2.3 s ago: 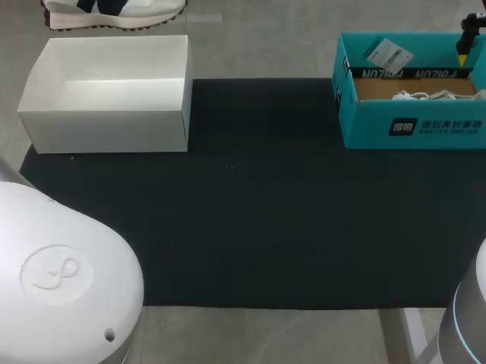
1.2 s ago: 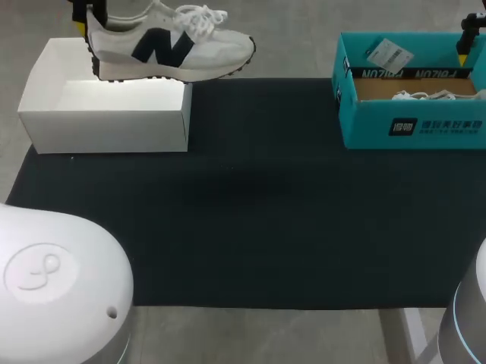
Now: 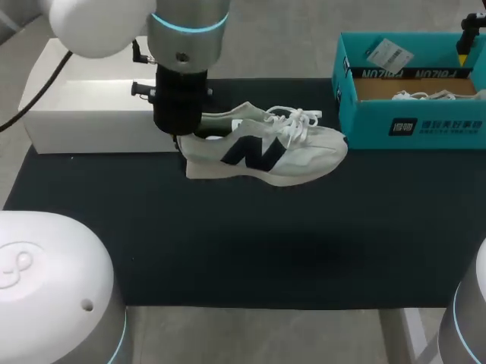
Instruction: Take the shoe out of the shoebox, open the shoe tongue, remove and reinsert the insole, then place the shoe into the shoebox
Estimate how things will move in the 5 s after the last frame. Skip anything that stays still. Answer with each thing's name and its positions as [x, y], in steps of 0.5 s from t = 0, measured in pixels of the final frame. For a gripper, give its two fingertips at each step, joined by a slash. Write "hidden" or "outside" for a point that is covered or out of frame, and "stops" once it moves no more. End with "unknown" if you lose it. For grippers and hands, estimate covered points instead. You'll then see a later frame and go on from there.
white sneaker: [260, 147] [275, 162] [275, 160] [280, 176] [287, 194] [287, 211] [293, 208] [295, 213] stops
black insole: [257, 152] [273, 166] [273, 165] [279, 180] [286, 198] [286, 214] [292, 211] [294, 216] stops
robot's left gripper: [180, 134]/[176, 133] [199, 158]/[194, 157] [199, 156]/[195, 156] [206, 166]/[201, 166] [219, 189]/[216, 188] [222, 208]/[219, 207] [229, 203]/[225, 202] [232, 209]/[227, 208] [250, 186]/[217, 192] [229, 171]/[192, 190] [216, 164]/[185, 192]

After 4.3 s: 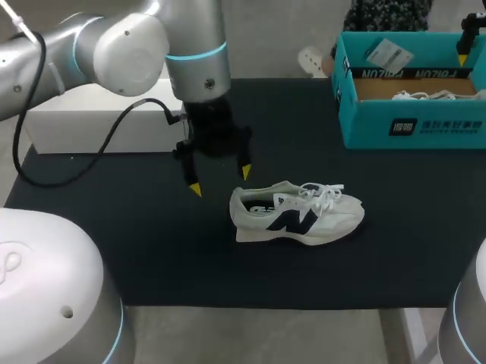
robot's left gripper: [241, 179]/[202, 193] [220, 166]/[186, 191] [212, 161]/[187, 194] [203, 156]/[188, 194] [202, 164]/[196, 200] [197, 188]/[192, 221] [201, 199]/[204, 226] [213, 208]/[217, 237] [230, 206]/[234, 234] [243, 205]/[246, 233] [249, 208]/[252, 234]

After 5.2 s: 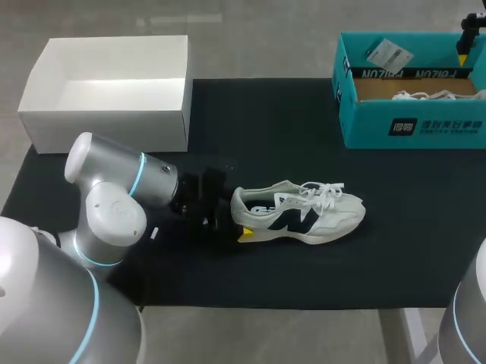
robot's right gripper: [461, 65]/outside [461, 65]/outside [461, 65]/outside [461, 65]/outside [430, 77]/[472, 72] [430, 80]/[471, 75] [421, 73]/[463, 70] [373, 108]/[416, 107] [363, 114]/[406, 111] [331, 135]/[374, 133] [289, 160]/[331, 161]

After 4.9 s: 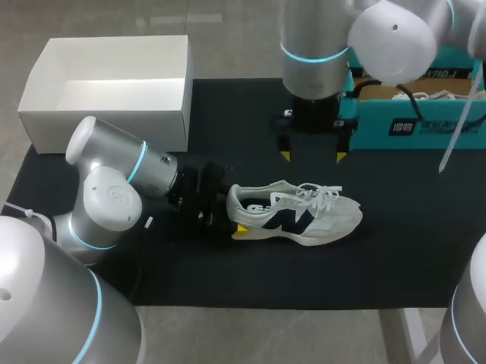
robot's right gripper: [292, 158]/[334, 159] [284, 157]/[326, 157] [272, 181]/[313, 181] [262, 199]/[301, 197] [266, 206]/[303, 202] [282, 200]/[319, 197] [289, 187]/[313, 186] [292, 190]/[293, 190] [306, 184]/[308, 184] [310, 184]/[311, 184] [331, 181]/[333, 181]

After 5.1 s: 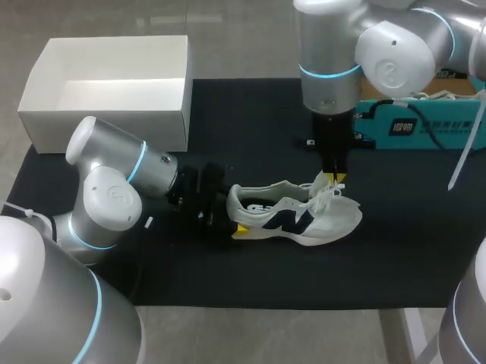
robot's right gripper: [334, 183]/[336, 183] [345, 196]/[346, 197] [343, 205]/[344, 206] [335, 200]/[359, 206] [321, 178]/[361, 183] [305, 175]/[344, 165] [303, 197]/[330, 173] [321, 212]/[331, 179] [303, 200]/[309, 173] [292, 184]/[292, 183] [287, 183]/[288, 183]

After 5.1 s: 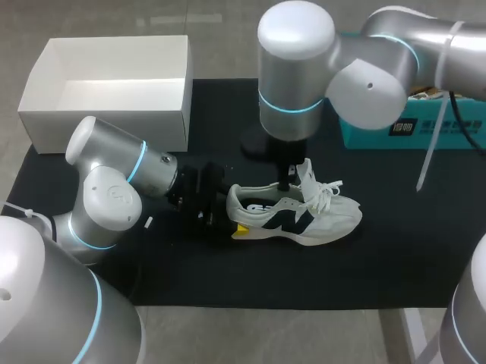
black insole: [292, 216] [292, 216] [292, 216] [292, 216] [292, 216] [292, 216] [292, 215] [291, 211] [285, 193] [277, 167] [273, 145]
robot's right gripper: [286, 184]/[286, 184] [281, 196]/[281, 196] [285, 209]/[285, 209] [286, 205]/[287, 205] [286, 212]/[286, 203] [285, 218]/[285, 211] [285, 216]/[285, 215] [289, 204]/[289, 203] [284, 184]/[284, 183] [278, 154]/[278, 153] [272, 136]/[272, 135]

